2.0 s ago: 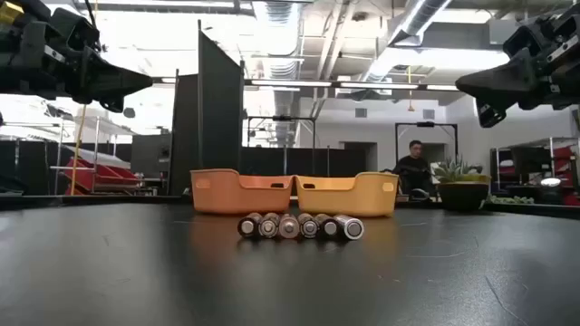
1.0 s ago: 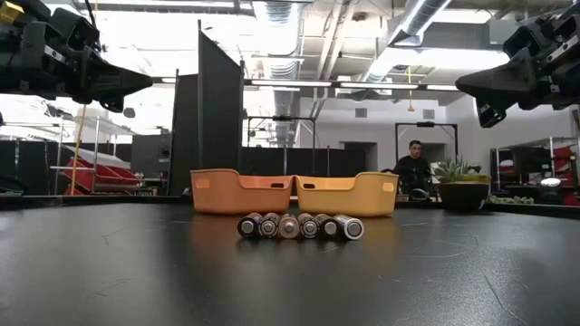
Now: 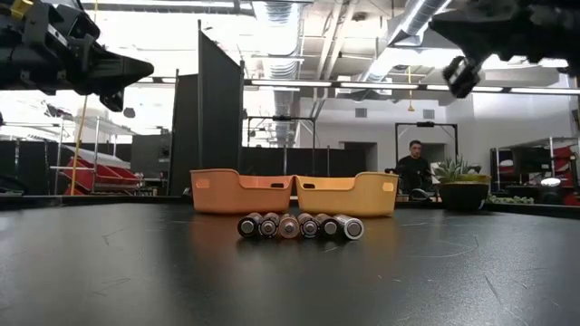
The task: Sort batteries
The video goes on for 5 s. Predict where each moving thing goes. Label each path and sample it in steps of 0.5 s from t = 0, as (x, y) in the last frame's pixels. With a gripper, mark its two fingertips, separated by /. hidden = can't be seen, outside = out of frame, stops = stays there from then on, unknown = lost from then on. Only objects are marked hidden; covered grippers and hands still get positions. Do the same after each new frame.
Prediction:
silver battery: (349, 226) (349, 226) (349, 226) (349, 226) (349, 226) (349, 226) (349, 226) (347, 226) (354, 220) (360, 193) (350, 147)
left gripper: (153, 68)/(153, 70) (153, 74)/(153, 76) (152, 81)/(152, 82) (148, 75)/(153, 83) (143, 70)/(154, 84) (143, 74)/(154, 87) stops
right gripper: (429, 23)/(430, 25) (378, 88)/(377, 87) (328, 154)/(324, 149) (344, 179)/(331, 177) (360, 205)/(339, 204) (353, 242)/(336, 230) (352, 240)/(336, 230) (349, 240)/(336, 230) (358, 233)/(342, 224) (365, 203)/(350, 196) (350, 153)/(347, 150)

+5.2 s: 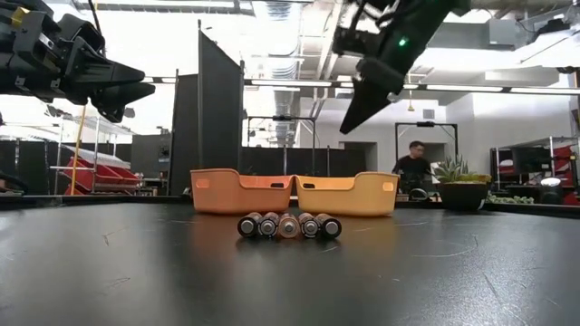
black and copper battery: (328, 225) (328, 225) (328, 225) (328, 225) (328, 225) (328, 225) (328, 225) (328, 225) (327, 225) (322, 208) (285, 166)
left gripper: (143, 76)/(155, 89) (143, 76)/(155, 89) (144, 79)/(155, 91) (144, 79)/(155, 91) (136, 71)/(150, 85) (128, 63)/(145, 79) stops
right gripper: (343, 133)/(345, 132) (336, 158)/(340, 158) (323, 138)/(324, 136) (309, 157)/(305, 154) (319, 192)/(313, 186) (330, 227)/(320, 219) (331, 238)/(321, 228) (330, 241)/(321, 230) (328, 240)/(320, 230) (325, 221)/(315, 212) (287, 175)/(281, 170)

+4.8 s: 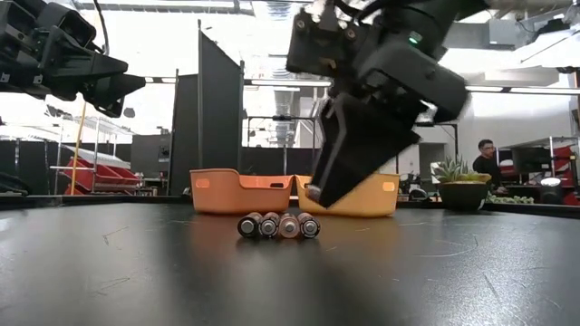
black and copper battery: (318, 195) (235, 122) (248, 176) hidden hidden hidden hidden hidden hidden hidden hidden
right gripper: (324, 207)/(311, 198) (232, 127)/(236, 127) (237, 130)/(248, 136) (249, 134)/(252, 130) (271, 157)/(266, 147) (298, 211)/(292, 204) (312, 228)/(300, 215) (310, 230)/(298, 215) (309, 236)/(296, 223) stops

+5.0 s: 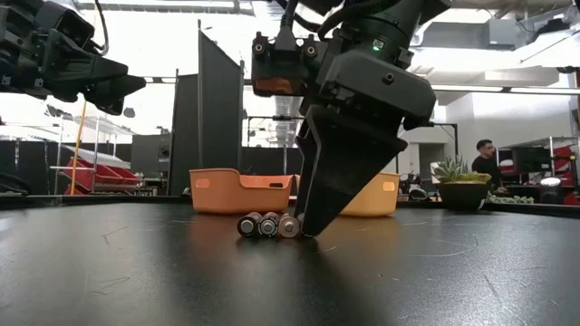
black and silver battery: (308, 225) hidden hidden (311, 225) (343, 225) (385, 225) (383, 225) (373, 225) (366, 225) stops
right gripper: (310, 236)/(299, 224) (304, 242)/(295, 227) (304, 242)/(296, 228) (314, 241)/(304, 229) (332, 238)/(316, 227) (375, 238)/(354, 227) (372, 238)/(351, 227) (362, 239)/(342, 228) (355, 239)/(335, 227) stops

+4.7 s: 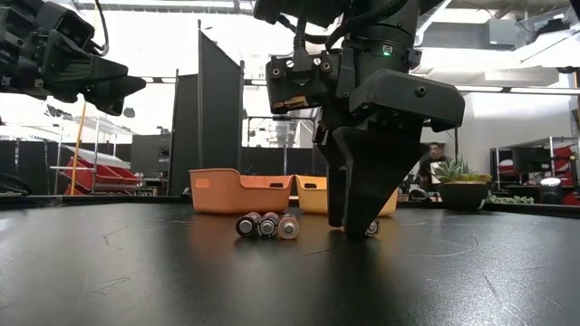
black and silver battery: (365, 225) (362, 225) (360, 225) (357, 225) (348, 213) (335, 168) (333, 129) hidden hidden hidden hidden
right gripper: (354, 238)/(334, 226) (360, 238)/(338, 227) (366, 238)/(342, 228) (372, 238)/(345, 229) (361, 224)/(338, 217) (341, 176)/(329, 172) (328, 137)/(325, 134) (311, 141)/(305, 135) (294, 145)/(285, 136) (287, 174)/(280, 163) (282, 209)/(280, 196)

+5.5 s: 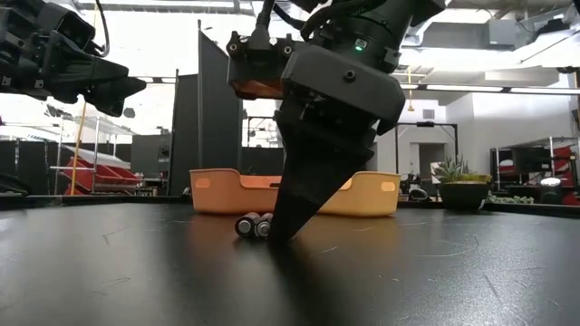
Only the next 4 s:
right gripper: (276, 244)/(279, 230) (284, 241)/(285, 230) (266, 200)/(270, 193) (247, 159)/(256, 156) (235, 126)/(245, 125) (248, 128)/(249, 119) (261, 129)/(252, 112) (265, 176)/(261, 161) (269, 223)/(269, 210)

